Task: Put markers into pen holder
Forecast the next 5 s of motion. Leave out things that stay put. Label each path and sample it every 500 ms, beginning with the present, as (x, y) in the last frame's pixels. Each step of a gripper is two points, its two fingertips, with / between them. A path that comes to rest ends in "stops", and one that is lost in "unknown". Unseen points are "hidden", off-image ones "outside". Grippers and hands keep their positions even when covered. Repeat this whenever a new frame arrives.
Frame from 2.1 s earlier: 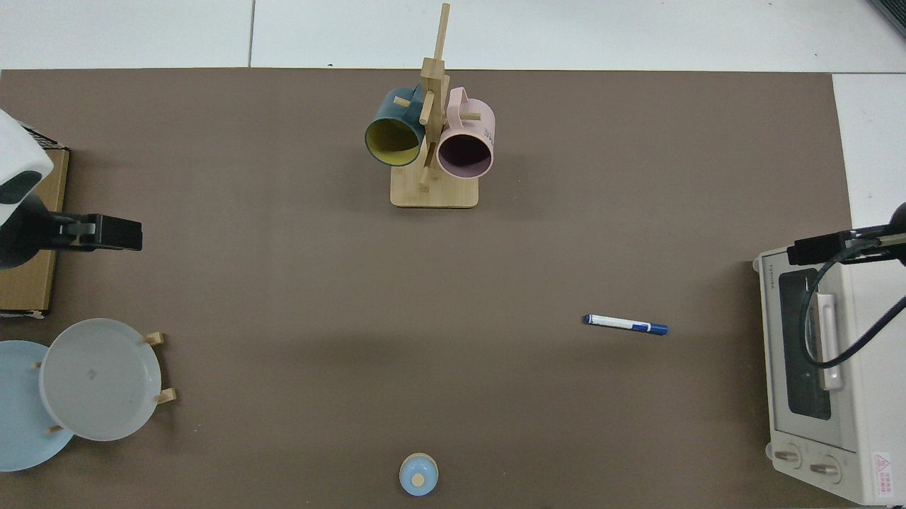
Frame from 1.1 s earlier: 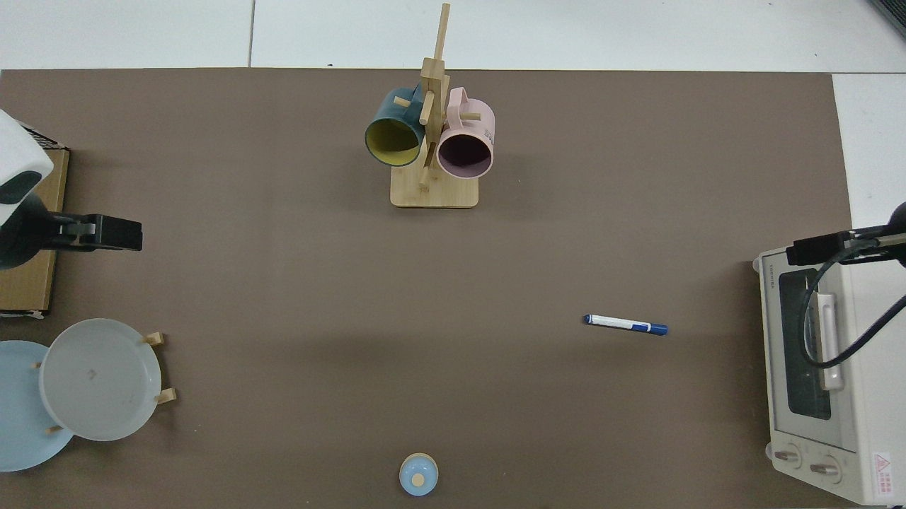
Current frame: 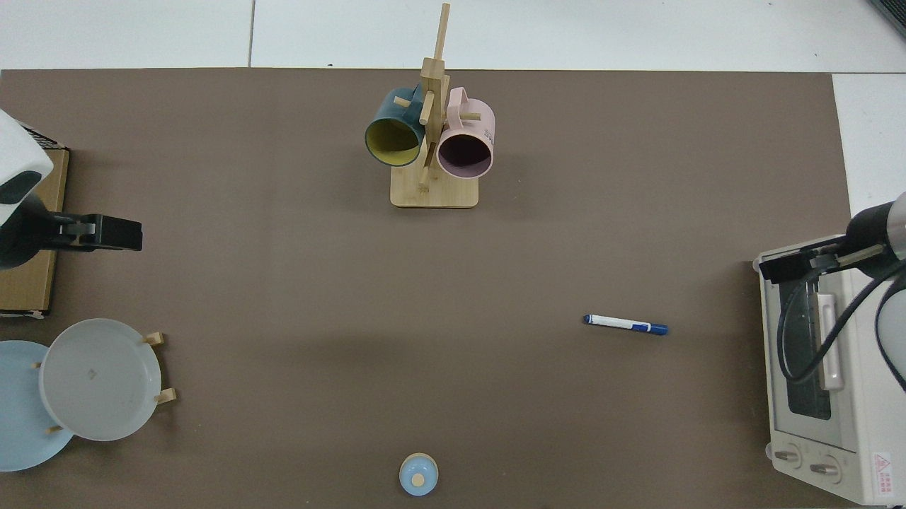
white marker with blue cap: (626, 325) (626, 325) (626, 325) (626, 325) (626, 325) (626, 325) (626, 318) (622, 291) (568, 270) (463, 289) (381, 310)
robot's left gripper: (136, 242)/(55, 242) (136, 242)/(55, 242) (142, 255)/(61, 254) (227, 271)/(149, 257) (217, 271)/(144, 252) (204, 271)/(134, 249) (202, 270)/(142, 229) (197, 267)/(154, 208) (200, 271)/(178, 202) (203, 294)/(212, 223) (231, 329)/(244, 259)
robot's right gripper: (829, 252)/(766, 271) (773, 248)/(740, 296) (696, 262)/(684, 313) (673, 285)/(662, 333) (663, 297)/(652, 343) (656, 305)/(647, 347) (652, 315)/(648, 331) (647, 296)/(645, 305) (604, 270)/(602, 280) (490, 299)/(487, 311) (419, 313)/(414, 326)

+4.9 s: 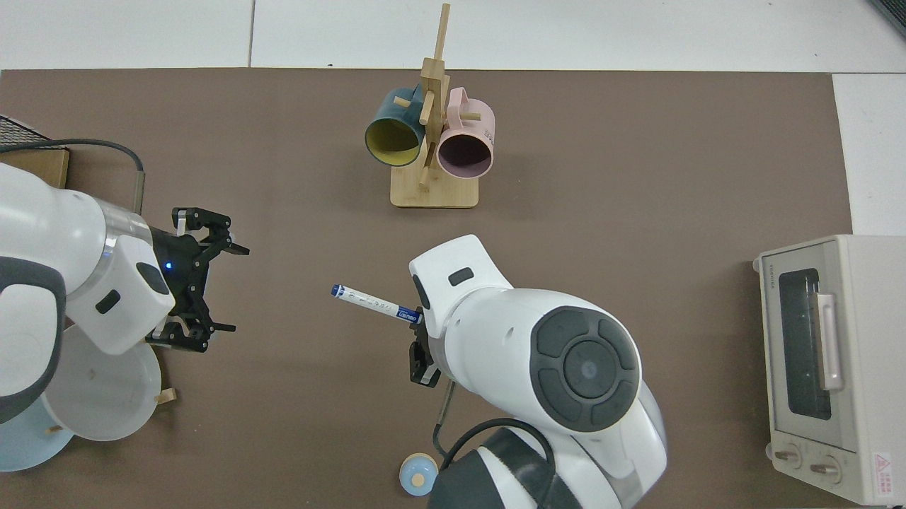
white marker with blue cap: (386, 307) (351, 325) (330, 338) (328, 340) (324, 342) (322, 342) (283, 332) (151, 292) (9, 269) hidden hidden
robot's left gripper: (229, 323)/(241, 253) (254, 335)/(272, 265) (269, 338)/(293, 270) (289, 346)/(312, 299) (294, 339)/(301, 325) (295, 336)/(301, 323) (264, 328)/(270, 316) (108, 293)/(112, 280) outside outside outside
robot's right gripper: (424, 315)/(420, 327) (384, 337)/(380, 349) (367, 346)/(362, 358) (365, 347)/(361, 359) (362, 350)/(358, 362) (362, 349)/(356, 363) (377, 318)/(351, 380) (436, 270)/(402, 328) (575, 216)/(524, 255) (714, 226)/(644, 245) (826, 247)/(747, 252)

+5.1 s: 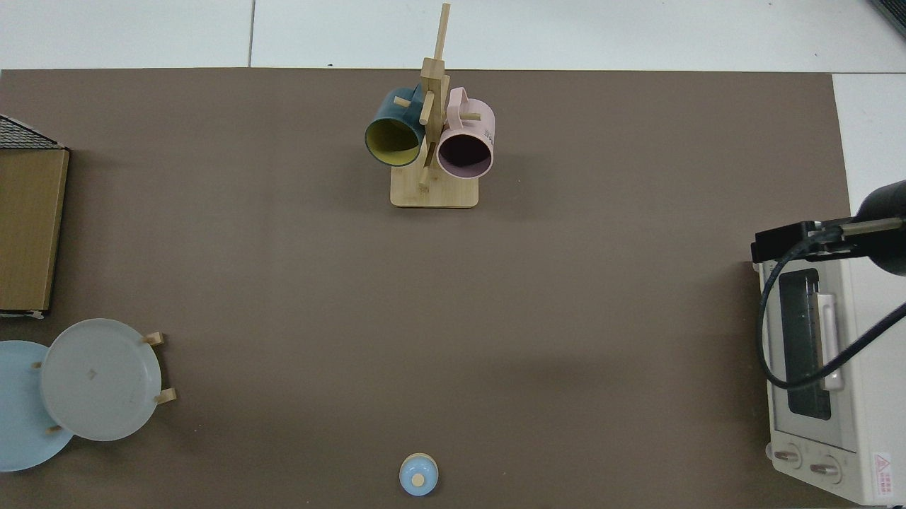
robot's left gripper: outside outside outside outside outside outside outside outside (55, 225)/(84, 163) (206, 286)/(204, 218) (234, 330)/(196, 280)
robot's right gripper: (835, 249)/(755, 253) (852, 251)/(771, 253) (863, 251)/(782, 249) (887, 252)/(806, 247) (884, 252)/(803, 247) (884, 250)/(804, 245) (862, 260)/(786, 255) (866, 261)/(791, 254) (869, 248)/(794, 249) stops

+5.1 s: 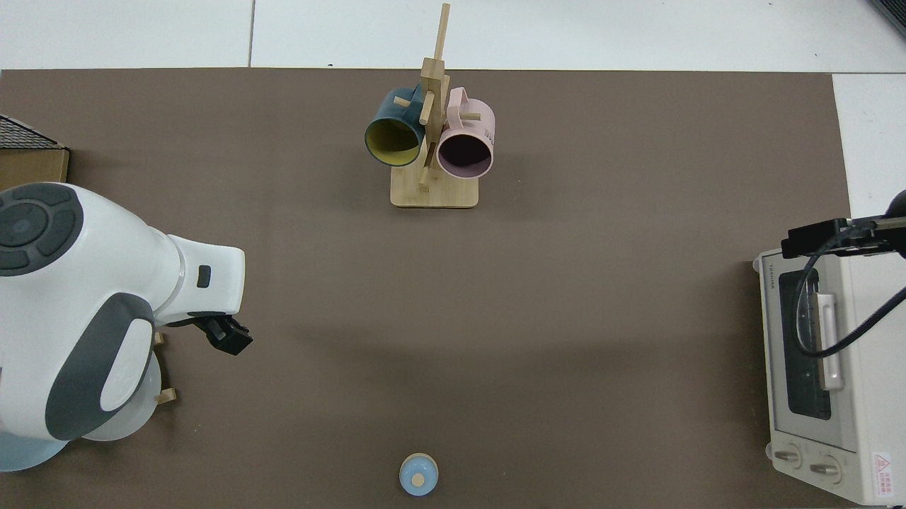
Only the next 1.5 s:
robot's left gripper: (241, 334)/(198, 288) (254, 334)/(199, 312) (193, 263)/(130, 252) (149, 267)/(76, 263)

